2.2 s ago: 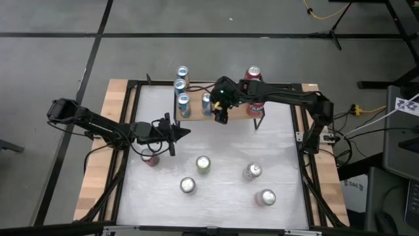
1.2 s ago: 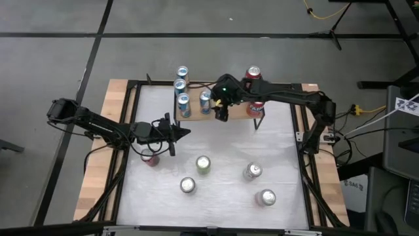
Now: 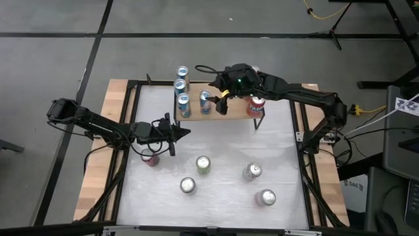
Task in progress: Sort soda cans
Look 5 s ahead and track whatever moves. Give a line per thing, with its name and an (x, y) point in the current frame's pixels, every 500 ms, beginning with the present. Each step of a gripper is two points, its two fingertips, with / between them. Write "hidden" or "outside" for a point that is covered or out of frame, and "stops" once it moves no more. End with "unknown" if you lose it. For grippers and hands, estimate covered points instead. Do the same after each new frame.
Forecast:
blue and silver slim can: (206, 102) (206, 102) (206, 102) (205, 104) (203, 105) (200, 106) stops
robot's right gripper: (205, 98)/(209, 86) (203, 100)/(206, 87) (202, 102)/(205, 90) (202, 102)/(204, 91) (201, 104)/(202, 93) (197, 106)/(197, 95) (196, 106)/(196, 96) (195, 106)/(196, 96) (195, 107)/(196, 95) (196, 107)/(196, 93) (207, 105)/(208, 90)

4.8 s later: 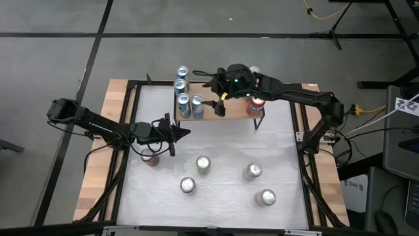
robot's right gripper: (201, 102)/(202, 87) (217, 120)/(218, 105) (229, 155)/(232, 142) (243, 183)/(246, 168) (246, 189)/(248, 174) (246, 189)/(248, 173) (246, 186)/(250, 168) (255, 175)/(256, 156) (254, 177)/(257, 160) (253, 178)/(256, 162) (252, 179)/(254, 162)

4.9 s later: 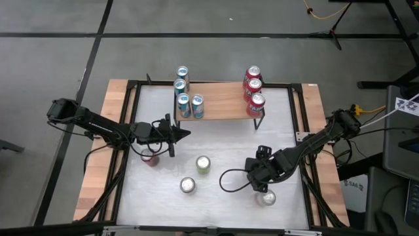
robot's right gripper: (253, 178)/(255, 162) (251, 177)/(253, 164) (236, 166)/(238, 154) (232, 123)/(235, 111) (239, 99)/(242, 88) (236, 102)/(238, 91) (236, 103)/(238, 89) (237, 99)/(240, 84) (234, 110)/(236, 92) (231, 134)/(239, 116) (235, 132)/(239, 115)

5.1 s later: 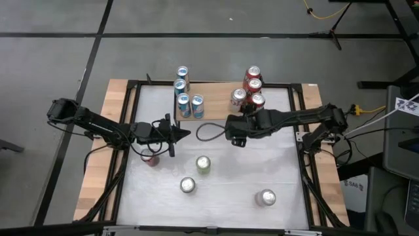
silver soda can: (238, 100) (236, 97) (235, 91) (234, 91) (235, 90) (236, 87) (238, 83) stops
robot's left gripper: (191, 132)/(191, 132) (191, 132)/(191, 132) (191, 132)/(191, 132) (191, 132)/(191, 132) (191, 132)/(191, 132) (191, 132)/(191, 132) (191, 132)/(191, 132) (191, 132)/(191, 132) (191, 135)/(191, 142) stops
robot's right gripper: (234, 129)/(239, 113) (232, 118)/(239, 103) (231, 111)/(239, 97) (226, 117)/(234, 103) (222, 111)/(231, 97) (225, 102)/(235, 89) (221, 102)/(230, 89) (212, 127)/(218, 112) (207, 156)/(207, 139) (199, 190)/(194, 171) (191, 196)/(186, 178)

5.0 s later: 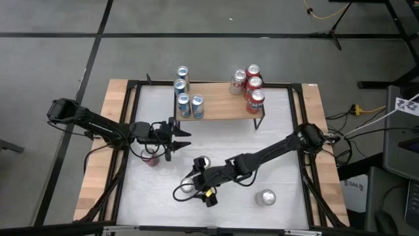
silver soda can: (188, 186) (188, 186) (188, 186) (187, 187) (189, 187) (201, 176) (221, 127) (224, 106) stops
robot's right gripper: (191, 196)/(186, 178) (189, 193)/(186, 175) (188, 195)/(184, 178) (188, 195)/(184, 178) (188, 195)/(185, 181) (198, 189)/(195, 173) (214, 133)/(221, 119) (219, 105)/(230, 95) stops

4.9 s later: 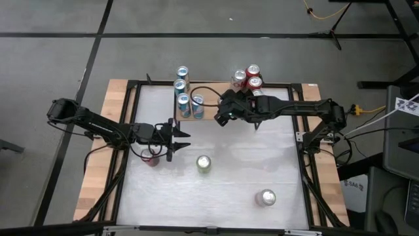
robot's right gripper: (219, 107)/(229, 97) (219, 107)/(229, 97) (219, 107)/(230, 97) (218, 108)/(231, 96) (221, 102)/(234, 89) (205, 124)/(211, 108) (206, 121)/(216, 107) (212, 111)/(223, 98) (214, 104)/(226, 93) (215, 102)/(229, 91) (208, 96)/(222, 85)

